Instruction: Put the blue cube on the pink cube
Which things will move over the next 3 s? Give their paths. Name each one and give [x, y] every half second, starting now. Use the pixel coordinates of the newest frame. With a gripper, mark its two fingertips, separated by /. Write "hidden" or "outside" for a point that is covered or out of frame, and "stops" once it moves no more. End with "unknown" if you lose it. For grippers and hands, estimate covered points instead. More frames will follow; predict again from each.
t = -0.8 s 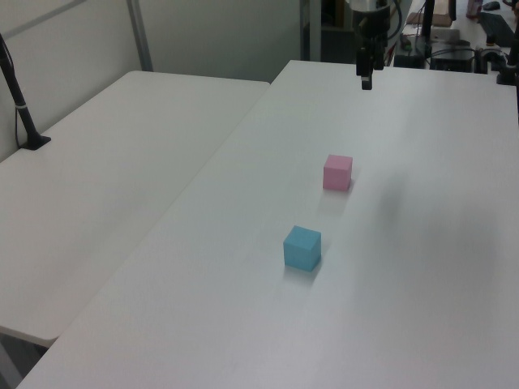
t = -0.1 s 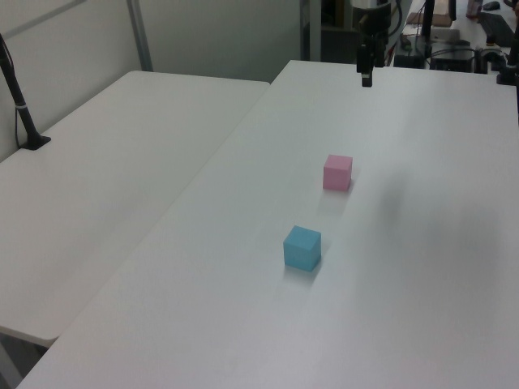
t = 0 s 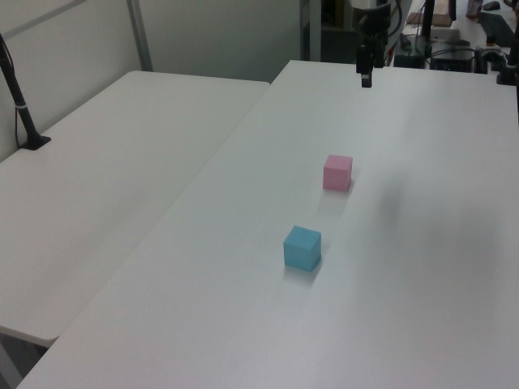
blue cube: [302, 248] [302, 248] [302, 248] [300, 248] [294, 215] [315, 129] [336, 126]
gripper: [379, 68]/[367, 86] [347, 111]/[339, 130] [323, 191]/[314, 217] [315, 236]/[304, 265] [297, 220]/[287, 236] [329, 105]/[322, 116] [344, 120]/[339, 131]

